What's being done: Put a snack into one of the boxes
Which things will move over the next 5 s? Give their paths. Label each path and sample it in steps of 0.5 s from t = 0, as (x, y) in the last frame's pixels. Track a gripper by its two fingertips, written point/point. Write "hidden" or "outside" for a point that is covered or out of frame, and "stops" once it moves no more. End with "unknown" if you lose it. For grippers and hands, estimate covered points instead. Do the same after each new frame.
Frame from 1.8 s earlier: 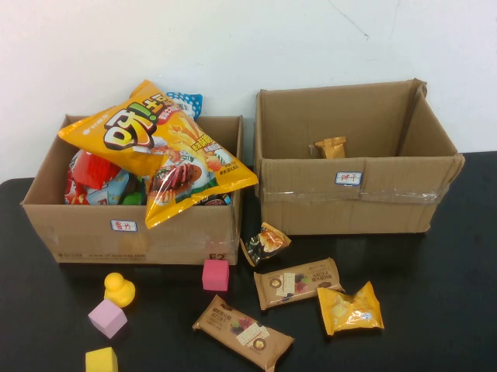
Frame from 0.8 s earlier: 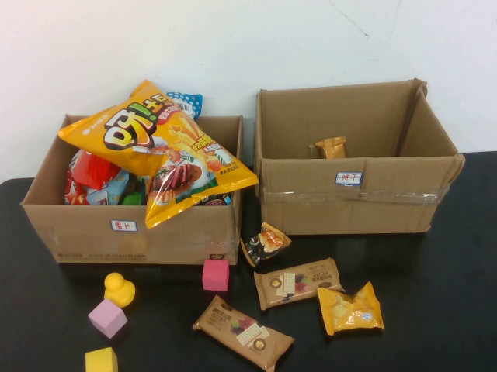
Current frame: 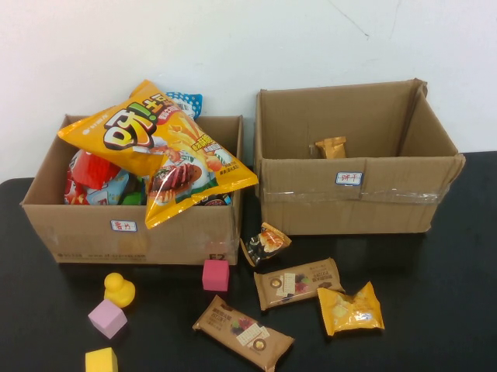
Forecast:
small yellow snack packet: (351, 310) (351, 310) (351, 310) (351, 310) (351, 310) (351, 310) (349, 274) (344, 214) (340, 153) (337, 113) hidden
robot's left gripper: outside outside outside outside outside outside outside outside outside (4, 316)/(4, 316) (36, 316)/(36, 316)
robot's right gripper: outside outside outside outside (397, 315)/(419, 289) (340, 317)/(362, 296) (331, 319)/(347, 304) (338, 322)/(343, 316) (336, 158)/(343, 151) (331, 113)/(343, 108) (326, 128)/(345, 121)

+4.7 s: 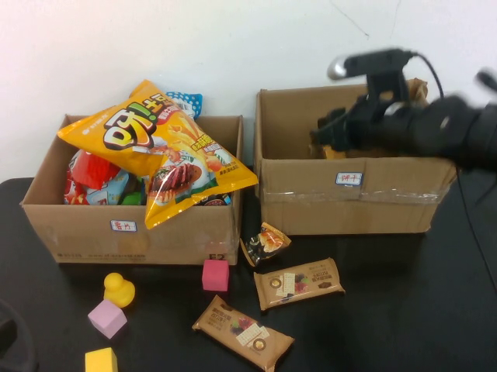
brown wafer packet: (244, 333) (244, 333) (244, 333) (244, 333) (244, 333) (244, 333) (244, 333) (245, 332) (251, 327) (249, 342) (245, 359)
robot's left gripper: (4, 316)/(4, 316) (93, 330)/(93, 330) (138, 308)/(138, 308) (217, 337)/(217, 338) (215, 324)/outside (237, 320)/(243, 370) (270, 318)/(270, 364) (244, 302)/(245, 344) (265, 306)/(264, 347) (267, 310)/(269, 350) (279, 333)/outside
robot's right gripper: (324, 127)/(345, 123) (337, 157)/(352, 147) (392, 223)/(393, 222) (451, 293)/(451, 293) (495, 318)/(495, 318) (494, 308)/(494, 308) (491, 306)/(492, 306) (488, 302)/(488, 302) (487, 302)/(487, 302) (486, 302)/(486, 302) (485, 305)/(485, 305)

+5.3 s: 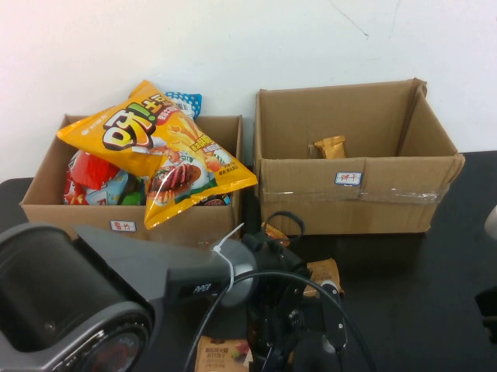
brown wafer packet: (245, 360) (277, 314) (351, 166) (345, 128) (327, 165) (325, 170) stops
robot's left gripper: (282, 333)/(286, 370) (302, 315)/(307, 347) (380, 126)/(400, 157) (383, 12)/(406, 44) outside/(325, 4) outside outside (120, 258)/(120, 258) (125, 307)/(125, 307) (29, 329)/(29, 329) outside
robot's right gripper: (484, 304)/(484, 304) (482, 293)/(482, 293) (484, 291)/(484, 291) (484, 291)/(484, 291) (485, 291)/(485, 291) outside outside outside outside stops

